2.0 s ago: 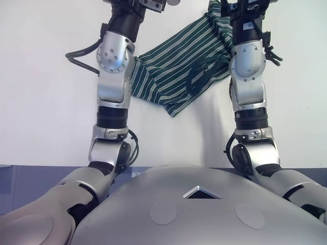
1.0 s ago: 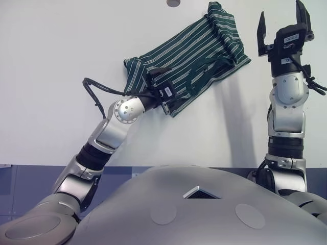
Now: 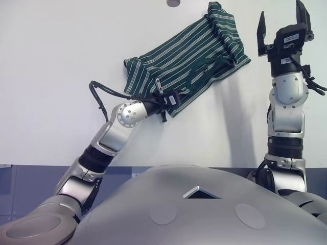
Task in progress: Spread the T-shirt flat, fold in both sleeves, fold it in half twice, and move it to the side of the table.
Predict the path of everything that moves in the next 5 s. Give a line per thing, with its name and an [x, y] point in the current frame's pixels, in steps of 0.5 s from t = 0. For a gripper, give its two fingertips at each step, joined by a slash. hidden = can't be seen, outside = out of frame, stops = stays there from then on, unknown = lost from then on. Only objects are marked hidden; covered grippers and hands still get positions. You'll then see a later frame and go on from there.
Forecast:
green striped T-shirt: [187, 62] [187, 62] [187, 62] [187, 62] [187, 61] [187, 58] [187, 45] [186, 38] hidden [201, 5] [194, 14]
left gripper: [186, 91]/[189, 94] [184, 85]/[186, 88] [182, 78]/[184, 81] [181, 74]/[183, 77] [182, 72]/[184, 75] [176, 57]/[178, 60] [149, 5]/[152, 7] outside outside outside outside
right gripper: [263, 11]/[297, 0] [248, 35]/[274, 21] [233, 59]/[251, 41] [227, 69]/[238, 53] [232, 59]/[239, 50] [241, 40]/[243, 39] [255, 0]/[258, 0] outside outside outside outside

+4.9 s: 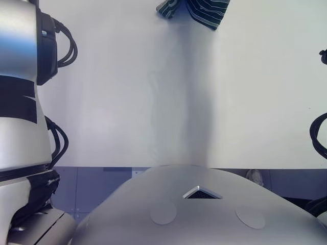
green striped T-shirt: [197, 4] [181, 51] [172, 109] [170, 124] [170, 125] [170, 125] [171, 122] [175, 94] [179, 95] [180, 100] [180, 100]
left gripper: outside [147, 119]/[145, 121] [149, 145]/[147, 147] [162, 95]/[167, 76] [164, 62]/[162, 76] [162, 69]/[159, 83] [168, 68]/[168, 73] [190, 48]/[190, 52] [182, 77]/[182, 82] [182, 86]/[180, 98] [188, 83]/[184, 98]
right gripper: outside [210, 114]/[209, 111] [218, 144]/[217, 141] [225, 107]/[223, 92] [205, 93]/[208, 73] [223, 40]/[239, 23] [243, 7]/[270, 2] [254, 0]/[286, 0] [224, 42]/[242, 30] [195, 76]/[203, 61] [185, 81]/[189, 75]

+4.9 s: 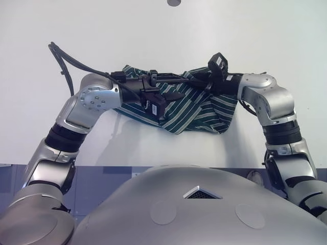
green striped T-shirt: [180, 100] [180, 100] [178, 96] [178, 100] [177, 103] [174, 86] [173, 71] [173, 68] [173, 68] [171, 69] [169, 72]
left gripper: [189, 80]/[185, 95] [184, 94]/[178, 107] [180, 97]/[168, 110] [178, 100]/[171, 107] [178, 99]/[176, 101] [174, 46]/[173, 49] [141, 6]/[145, 7] [123, 39]/[128, 43] [122, 105]/[124, 114] [129, 102]/[130, 110] [133, 110]/[132, 117]
right gripper: [185, 82]/[190, 75] [187, 76]/[188, 72] [185, 76]/[186, 72] [187, 79]/[188, 75] [189, 81]/[190, 78] [207, 53]/[208, 50] [221, 17]/[225, 14] [213, 44]/[217, 37] [198, 109]/[200, 95] [196, 112]/[199, 99] [195, 115]/[198, 101]

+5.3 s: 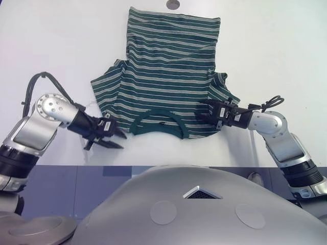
green striped T-shirt: [168, 77] [180, 88] [182, 89] [182, 89] [175, 87] [177, 86] stops
left gripper: [127, 138]/[124, 148] [133, 85]/[128, 75] [96, 101]/[111, 102] [113, 103]/[115, 103] [99, 96]/[102, 98] [122, 89]/[124, 91] [143, 84]/[149, 86] [118, 24]/[135, 27] [119, 34]/[136, 37] [120, 35]/[137, 37] [124, 36]/[141, 39]
right gripper: [195, 114]/[198, 101] [225, 107]/[229, 89] [231, 65]/[245, 51] [229, 66]/[242, 52] [230, 63]/[243, 49] [229, 62]/[242, 48] [230, 67]/[245, 55] [252, 94]/[272, 89] [244, 112]/[258, 113] [245, 109]/[251, 110] [234, 113]/[237, 112]

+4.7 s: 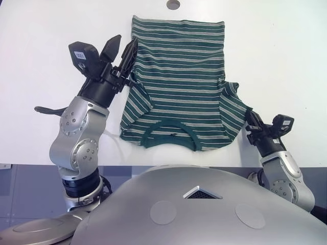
green striped T-shirt: [180, 86] [178, 85] [177, 85] [177, 85] [177, 85] [177, 87] [177, 89] [178, 101] [175, 92] [172, 78] [172, 69]
left gripper: [121, 35]/[137, 38] [127, 37]/[144, 39] [131, 38]/[151, 53] [130, 66]/[142, 89] [128, 107]/[126, 125] [132, 122]/[128, 135] [138, 131]/[136, 138] [133, 149]/[130, 152] [132, 104]/[132, 104] [135, 63]/[136, 60] [127, 47]/[129, 44]
right gripper: [247, 110]/[250, 110] [225, 115]/[228, 113] [225, 103]/[234, 90] [234, 105]/[246, 87] [228, 129]/[238, 113] [228, 133]/[234, 122] [228, 133]/[230, 127] [240, 145]/[240, 142] [232, 99]/[231, 96] [217, 55]/[217, 51] [210, 40]/[211, 35]

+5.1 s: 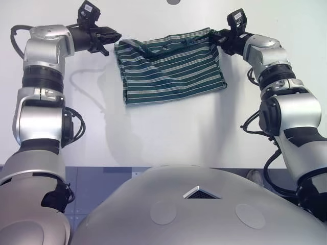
green striped T-shirt: [170, 67] [170, 66] [169, 68] [191, 78] [205, 84] [205, 84] [205, 83] [203, 83] [188, 113] [180, 112] [180, 109]
left gripper: [119, 39]/[122, 35] [87, 0]/[106, 0] outside outside [171, 75]/[173, 97] [174, 102]/[169, 118] [184, 99]/[180, 110] [183, 109]/[181, 113] [156, 140]/[154, 143] [149, 118]/[149, 116] [157, 100]/[158, 97]
right gripper: [211, 38]/[212, 33] [239, 0]/[261, 0] [131, 94]/[133, 83] [197, 105]/[196, 93] [241, 118]/[239, 104] [240, 127]/[239, 111] [226, 123]/[225, 111] [224, 119]/[223, 114] [229, 144]/[228, 141] [218, 119]/[217, 115] [208, 103]/[208, 99]

